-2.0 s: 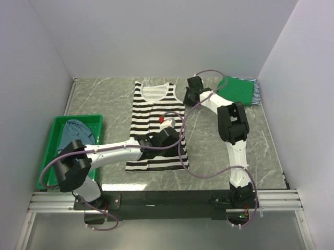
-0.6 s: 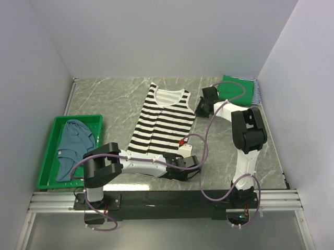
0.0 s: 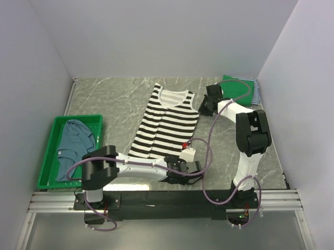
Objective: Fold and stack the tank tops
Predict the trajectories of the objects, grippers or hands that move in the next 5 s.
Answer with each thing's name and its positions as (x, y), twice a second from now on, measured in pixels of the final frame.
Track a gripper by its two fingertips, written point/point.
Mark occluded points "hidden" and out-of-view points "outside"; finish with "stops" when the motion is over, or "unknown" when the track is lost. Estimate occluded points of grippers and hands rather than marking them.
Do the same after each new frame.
black-and-white striped tank top: (165, 132) (169, 134) (165, 134) (162, 135) (161, 135) (160, 136) (159, 136) (161, 134) (164, 130) stops
robot's left gripper: (183, 178)/(183, 178) (180, 173)/(180, 173) (165, 170)/(165, 170) (155, 173)/(155, 173) (151, 174)/(154, 173) (139, 158)/(144, 155) (129, 148)/(133, 146) (131, 149)/(136, 146) (135, 149)/(143, 144) (133, 164)/(142, 159) (135, 169)/(142, 165)
robot's right gripper: (200, 113)/(200, 113) (201, 110)/(201, 110) (180, 101)/(180, 101) (172, 106)/(172, 106) (169, 105)/(173, 106) (174, 110)/(178, 111) (177, 119)/(179, 120) (178, 107)/(180, 108) (182, 102)/(187, 103) (187, 132)/(193, 134) (181, 164)/(187, 165)

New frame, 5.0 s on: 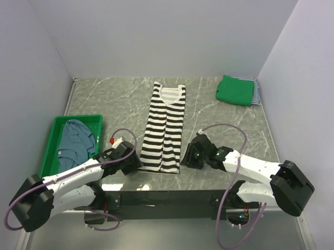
black-and-white striped tank top: (164, 130) (164, 130) (164, 132) (164, 132) (164, 127) (164, 120) (164, 117) (164, 117) (164, 119) (164, 128) (164, 134)
robot's left gripper: (135, 169)/(142, 165) (136, 169)/(142, 165) (139, 168)/(141, 167) (141, 178)/(141, 178) (148, 151)/(148, 151) (153, 121)/(153, 121) (150, 113)/(150, 113) (146, 110)/(152, 106) (147, 124)/(148, 124) (150, 144)/(150, 144) (144, 156)/(150, 153)
robot's right gripper: (181, 164)/(187, 165) (175, 170)/(181, 173) (177, 172)/(177, 172) (181, 179)/(181, 179) (177, 156)/(177, 156) (176, 127)/(176, 127) (177, 120)/(177, 120) (178, 115)/(182, 117) (171, 129)/(175, 130) (172, 142)/(175, 142) (176, 154)/(181, 155)

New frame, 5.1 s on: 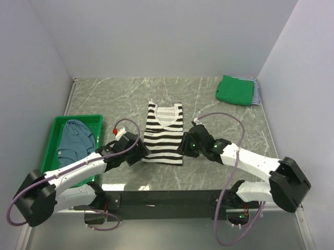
black-and-white striped tank top: (164, 135) (164, 135) (164, 135) (164, 135) (163, 136) (165, 143) (165, 140) (165, 126) stops
robot's left gripper: (140, 158)/(150, 152) (140, 166)/(148, 161) (140, 164)/(146, 160) (142, 162)/(145, 160) (144, 161)/(144, 161) (145, 175)/(145, 175) (147, 144)/(147, 144) (153, 106)/(156, 104) (142, 108)/(147, 103) (138, 125)/(142, 122) (140, 125)/(144, 122)
robot's right gripper: (177, 152)/(182, 153) (182, 165)/(187, 167) (180, 164)/(184, 167) (177, 162)/(180, 164) (179, 163)/(179, 163) (181, 180)/(181, 180) (183, 153)/(183, 153) (188, 117)/(189, 118) (189, 122)/(196, 125) (180, 132)/(188, 135) (179, 128)/(183, 131)

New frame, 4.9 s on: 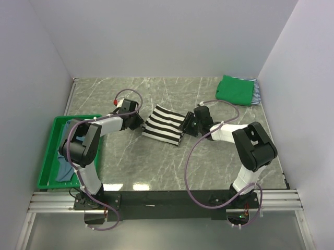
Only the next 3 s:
black-and-white striped tank top: (165, 125) (166, 123) (186, 105) (211, 90) (226, 85) (232, 91) (233, 92)
robot's left gripper: (140, 125)/(143, 123) (140, 127)/(146, 123) (128, 114)/(135, 108) (127, 126)/(134, 121) (130, 128)/(137, 124) (132, 127)/(139, 123) (131, 124)/(139, 120)
robot's right gripper: (178, 129)/(184, 132) (182, 127)/(182, 127) (198, 99)/(198, 99) (222, 79)/(222, 79) (239, 79)/(239, 79) (243, 93)/(256, 99) (198, 107)/(212, 111)

